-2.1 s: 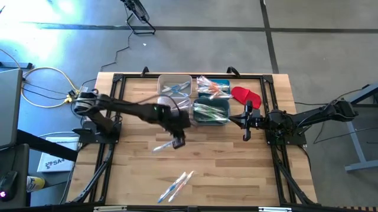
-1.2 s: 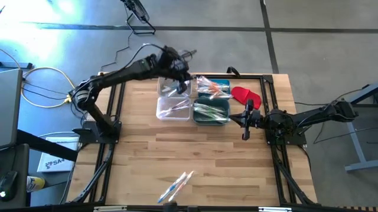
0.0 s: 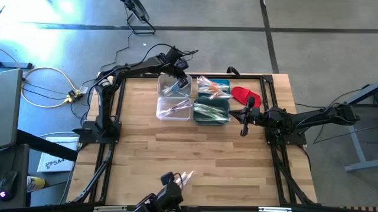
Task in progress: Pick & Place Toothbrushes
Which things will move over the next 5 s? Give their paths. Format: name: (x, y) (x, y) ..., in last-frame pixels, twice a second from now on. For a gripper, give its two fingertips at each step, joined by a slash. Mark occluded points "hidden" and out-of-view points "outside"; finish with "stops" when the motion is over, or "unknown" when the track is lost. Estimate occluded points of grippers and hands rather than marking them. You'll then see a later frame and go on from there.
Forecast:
robot's left gripper: (186, 76)/(186, 76) (183, 74)/(186, 79) (184, 72)/(187, 77) (189, 101)/(191, 106) (186, 132)/(186, 139) (190, 144)/(190, 152) (188, 147)/(188, 154) (182, 152)/(182, 160) (181, 168)/(180, 177) (193, 174)/(193, 183) (201, 177)/(201, 186)

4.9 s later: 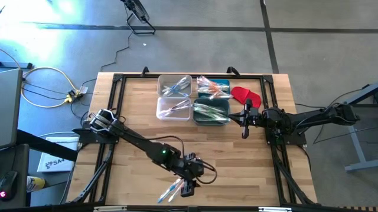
wrapped blue toothbrush: (172, 187) (172, 187) (172, 187) (172, 187) (172, 187) (172, 187) (172, 187) (172, 186) (171, 182) (172, 173) (175, 165)
robot's left gripper: (200, 177)/(200, 186) (202, 175)/(202, 184) (192, 174)/(194, 182) (180, 169)/(183, 176) (178, 170)/(181, 178) (179, 171)/(182, 178) (178, 173)/(181, 181) (179, 174)/(181, 180) (180, 176)/(180, 178) (183, 169)/(183, 171) (186, 160)/(186, 162)

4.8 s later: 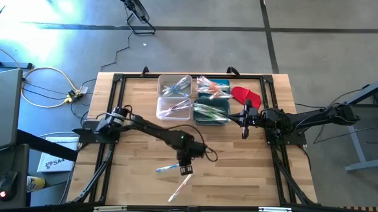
wrapped blue toothbrush: (175, 166) (176, 163) (177, 159) (178, 151) (179, 143) (177, 126) (176, 106) (175, 96) (175, 93) (175, 90) (176, 89)
robot's left gripper: (185, 163)/(185, 165) (186, 160)/(186, 161) (187, 157)/(187, 159) (182, 142)/(183, 143) (187, 138)/(187, 140) (181, 128)/(181, 131) (181, 103)/(181, 105) (180, 80)/(180, 82) (183, 78)/(184, 80) (182, 77)/(183, 78) (182, 81)/(183, 82)

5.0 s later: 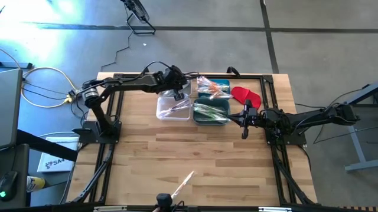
robot's left gripper: (182, 81)/(183, 82) (182, 81)/(183, 84) (181, 79)/(184, 85) (181, 77)/(183, 83) (188, 87)/(190, 93) (186, 111)/(188, 118) (185, 138)/(186, 145) (189, 149)/(191, 156) (193, 158)/(195, 165) (185, 162)/(189, 169) (183, 169)/(187, 175)

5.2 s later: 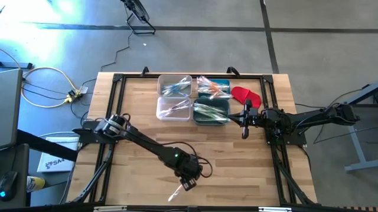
wrapped orange toothbrush: (181, 186) (181, 186) (181, 186) (181, 185) (179, 181) (174, 160) (181, 142) (201, 124) (205, 121) stops
robot's left gripper: (183, 173)/(186, 179) (184, 176)/(187, 183) (185, 178)/(188, 184) (186, 179)/(188, 183) (185, 178)/(185, 178) (179, 158)/(179, 158) (186, 138)/(186, 138) (201, 120)/(201, 120) (207, 117)/(207, 117) stops
robot's right gripper: (228, 116)/(228, 116) (228, 116)/(228, 116) (228, 116)/(228, 116) (228, 116)/(228, 116) (228, 116)/(228, 116) (228, 116)/(228, 116) (228, 116)/(228, 116) (228, 119)/(228, 119) (229, 123)/(229, 121) (225, 125)/(224, 117) (208, 126)/(207, 119)

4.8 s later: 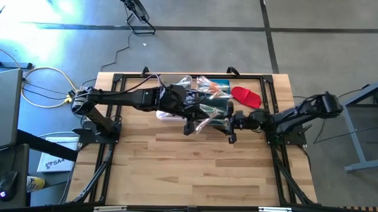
wrapped orange toothbrush: (207, 121) (209, 122) (210, 123) (210, 123) (210, 123) (210, 123) (210, 123) (210, 123) (209, 121) (210, 108) (212, 90)
robot's left gripper: (208, 116)/(208, 116) (211, 119)/(211, 119) (212, 119)/(212, 119) (212, 119)/(212, 119) (212, 117)/(212, 118) (210, 107)/(211, 116) (209, 107)/(211, 117) (193, 97)/(195, 107) (183, 103)/(185, 112) (171, 107)/(173, 116) (167, 109)/(169, 118)
robot's right gripper: (213, 126)/(213, 118) (204, 129)/(204, 121) (204, 128)/(204, 125) (204, 126)/(204, 125) (204, 126)/(204, 125) (204, 126)/(204, 125) (204, 126)/(204, 125) (204, 127)/(204, 125) (204, 126)/(203, 125) (206, 110)/(206, 108) (210, 85)/(211, 84)

